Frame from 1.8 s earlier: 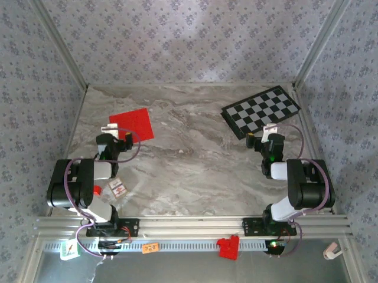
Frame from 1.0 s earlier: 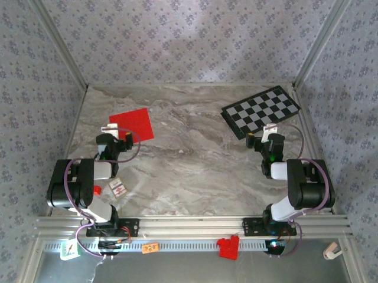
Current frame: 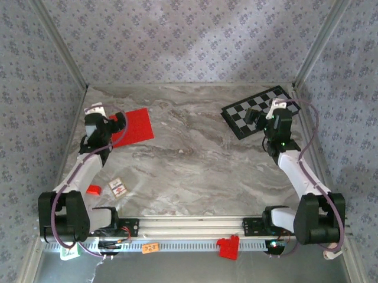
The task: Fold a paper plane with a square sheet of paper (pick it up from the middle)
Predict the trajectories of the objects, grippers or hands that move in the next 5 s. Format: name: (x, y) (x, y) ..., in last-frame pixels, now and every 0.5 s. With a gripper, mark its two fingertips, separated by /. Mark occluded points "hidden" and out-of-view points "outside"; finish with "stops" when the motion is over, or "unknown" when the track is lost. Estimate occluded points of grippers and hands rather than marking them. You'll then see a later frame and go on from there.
red square paper sheet: (131, 127) (131, 127) (131, 127) (138, 131) (161, 149) (173, 163) (173, 163) (173, 163) (173, 163) (178, 159) (185, 149)
robot's left gripper: (99, 120)/(120, 113) (116, 131)/(131, 120) (123, 125)/(135, 114) (131, 132)/(144, 122) (162, 152)/(176, 144) (164, 158)/(181, 150) (164, 157)/(184, 156) (164, 161)/(184, 163) (165, 161)/(183, 163) (168, 162)/(180, 162) (181, 149)/(187, 147)
robot's right gripper: (252, 110)/(272, 114) (231, 117)/(248, 125) (218, 117)/(235, 125) (212, 120)/(229, 127) (206, 125)/(223, 132) (198, 139)/(212, 145) (196, 144)/(208, 150) (201, 142)/(214, 150) (201, 143)/(214, 150) (202, 143)/(215, 150) (204, 136)/(216, 143)

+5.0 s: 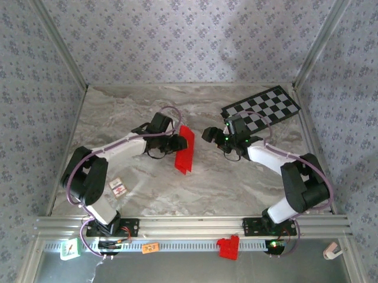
red square paper sheet: (185, 149) (185, 154) (184, 155) stops
robot's left gripper: (181, 149)/(187, 147) (181, 154)/(185, 152) (178, 156)/(182, 155) (178, 157)/(182, 155) (173, 157)/(181, 154) (172, 160)/(179, 157) stops
robot's right gripper: (204, 136)/(216, 143) (199, 139)/(208, 145) (192, 148)/(195, 149) (189, 153)/(192, 154) (190, 154)/(193, 155) (189, 154)/(192, 155) (198, 141)/(201, 143) (202, 144)/(205, 146) (202, 145)/(205, 146) (195, 149)/(198, 150) (188, 155)/(190, 155)

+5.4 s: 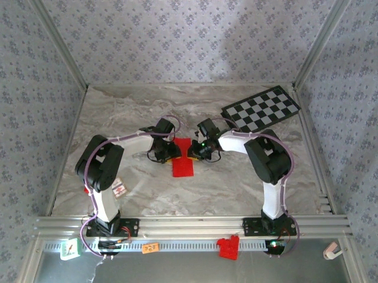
robot's left gripper: (172, 162)/(179, 159) (168, 153)/(177, 150) (181, 152)/(184, 151) (181, 159)/(183, 158) (178, 159)/(180, 158) (164, 157)/(166, 156) (176, 155)/(178, 154) (171, 154)/(174, 153) (170, 147)/(172, 146) (174, 150)/(176, 149) (164, 145)/(166, 143)

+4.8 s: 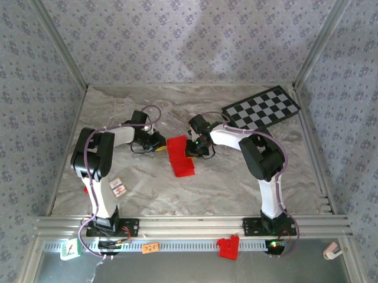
robot's left gripper: (164, 147)/(166, 146) (175, 145)/(177, 144) (168, 143)/(170, 142) (165, 137)/(167, 136) (178, 156)/(180, 155) (173, 163)/(175, 162) (171, 157)/(173, 156) (175, 167)/(177, 166) (167, 171)/(168, 170) (178, 167)/(180, 165) (174, 173)/(176, 172)

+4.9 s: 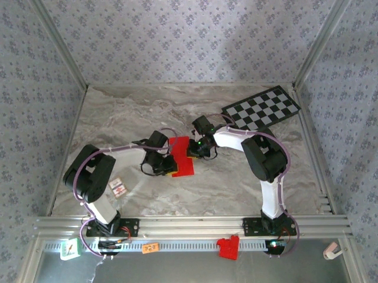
robot's left gripper: (174, 173)/(176, 172) (170, 175)/(172, 174) (175, 175)/(177, 175) (169, 171)/(171, 170) (175, 157)/(177, 155) (179, 151)/(182, 149) stops
robot's right gripper: (191, 159)/(193, 159) (191, 159)/(193, 159) (191, 159)/(193, 159) (191, 158)/(193, 159) (191, 152)/(194, 153) (200, 153)/(206, 156) (200, 157)/(206, 160) (197, 160)/(203, 164) (196, 164)/(201, 167) (193, 164)/(197, 166) (193, 165)/(196, 166)

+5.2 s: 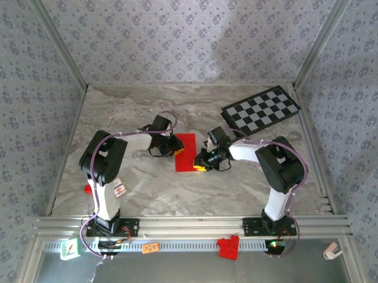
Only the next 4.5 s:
robot's right gripper: (194, 166)/(197, 168) (197, 164)/(197, 164) (198, 166)/(198, 166) (195, 160)/(195, 160) (186, 157)/(186, 157) (184, 157)/(185, 157) (184, 156)/(184, 156) stops

